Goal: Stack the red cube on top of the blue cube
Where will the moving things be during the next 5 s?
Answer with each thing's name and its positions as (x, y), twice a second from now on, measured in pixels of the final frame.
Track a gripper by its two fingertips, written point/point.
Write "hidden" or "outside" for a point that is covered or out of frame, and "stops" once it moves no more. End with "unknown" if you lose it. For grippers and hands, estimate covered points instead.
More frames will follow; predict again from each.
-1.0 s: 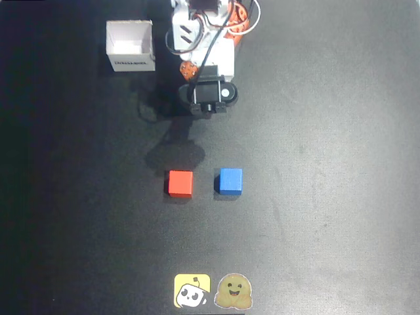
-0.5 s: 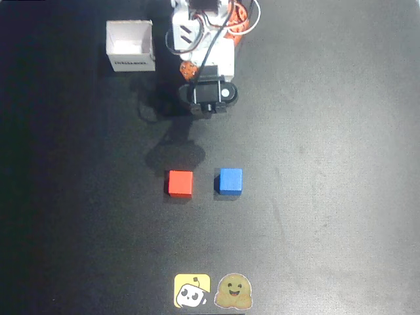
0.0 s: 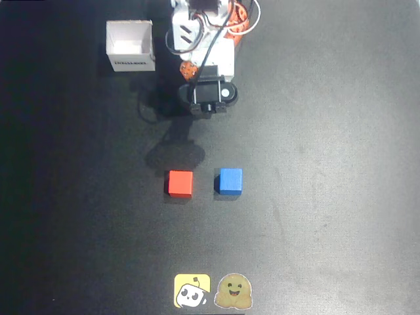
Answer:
red cube: (180, 184) (180, 184) (180, 184) (180, 184) (180, 184) (180, 184) (180, 184) hidden hidden hidden (206, 173)
orange and white gripper: (208, 109)/(214, 110) (208, 110)/(214, 111) (208, 109)/(214, 110) (193, 122)/(199, 123) (161, 159)/(178, 161) (163, 170)/(192, 174) (164, 178)/(198, 182) (165, 180)/(197, 184) (167, 182)/(195, 184) (173, 181)/(197, 183) (195, 175)/(219, 175)

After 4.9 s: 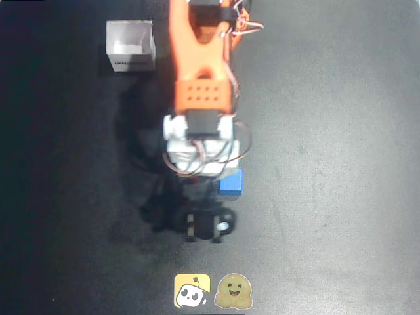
red cube: (201, 173) (229, 174) (230, 173) (226, 172) (227, 173) stops
orange and white gripper: (189, 175)/(213, 175) (217, 177)/(242, 175) (218, 176)/(242, 174) (214, 175)/(239, 173) (215, 175)/(240, 173) (218, 176)/(242, 174) (209, 179)/(243, 174) (207, 178)/(245, 172) (219, 164)/(243, 160) (210, 139)/(216, 139) (210, 119)/(215, 120)

